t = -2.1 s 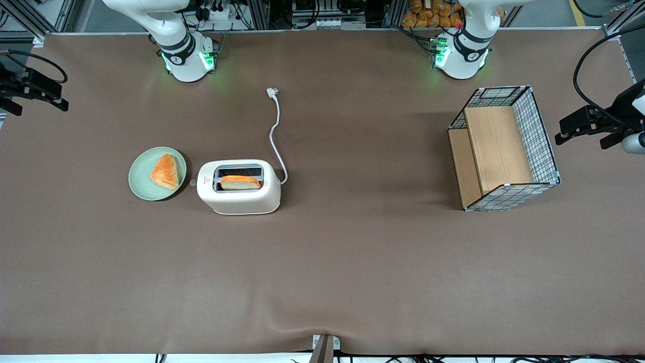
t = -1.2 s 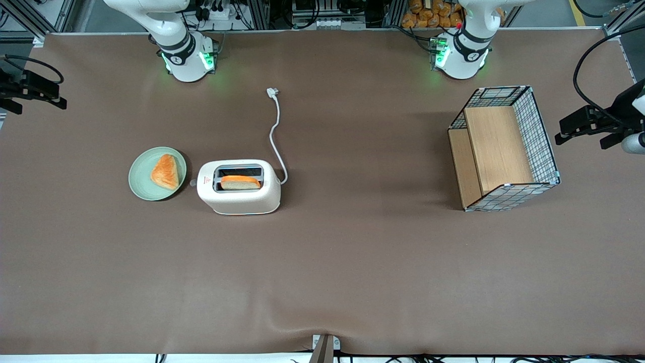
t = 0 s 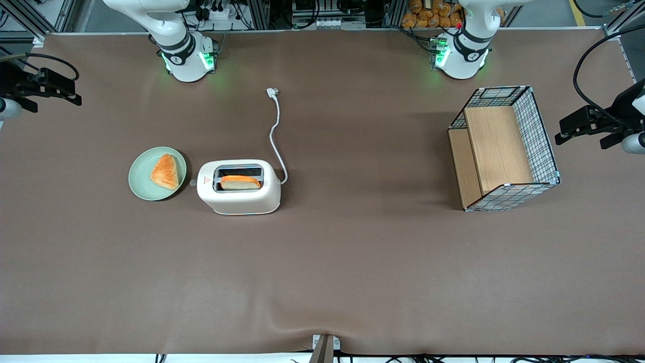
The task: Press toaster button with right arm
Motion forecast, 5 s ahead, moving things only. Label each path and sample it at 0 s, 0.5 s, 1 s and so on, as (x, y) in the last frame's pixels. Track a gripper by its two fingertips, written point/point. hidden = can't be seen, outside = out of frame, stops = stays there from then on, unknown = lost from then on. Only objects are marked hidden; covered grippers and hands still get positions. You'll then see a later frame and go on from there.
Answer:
gripper: (40, 109)/(80, 102) (43, 106)/(82, 99) (51, 106)/(87, 100) (71, 109)/(98, 104) (103, 118)/(107, 117) (130, 140)/(131, 140) (146, 149)/(146, 149) (162, 159)/(163, 159) (178, 169)/(179, 169) (186, 173)/(187, 173) (190, 181)/(190, 181)

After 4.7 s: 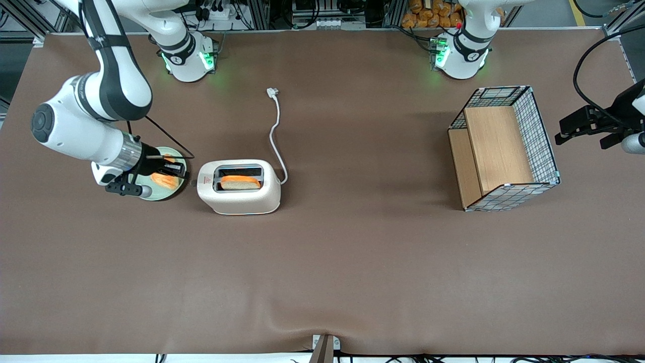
gripper: (187, 176)/(187, 176) (191, 181)/(191, 181) (191, 182)/(191, 182) (192, 182)/(192, 182) (193, 182)/(193, 182) (194, 184)/(194, 184) (196, 185)/(196, 185) stops

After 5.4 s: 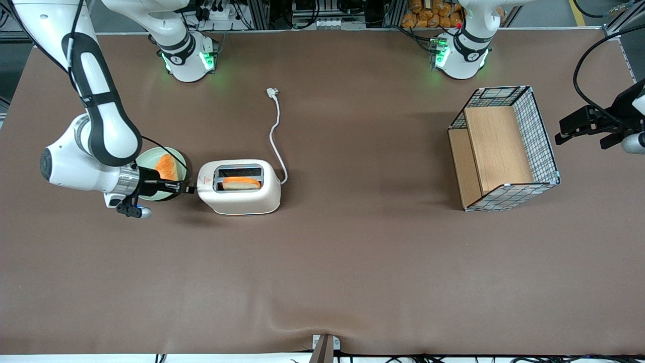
gripper: (193, 190)/(193, 190) (183, 184)/(183, 184) (170, 174)/(171, 174) (154, 160)/(157, 161) (115, 143)/(141, 144) (86, 118)/(123, 118) (71, 96)/(110, 94) (55, 90)/(95, 87) (49, 87)/(89, 84) stops

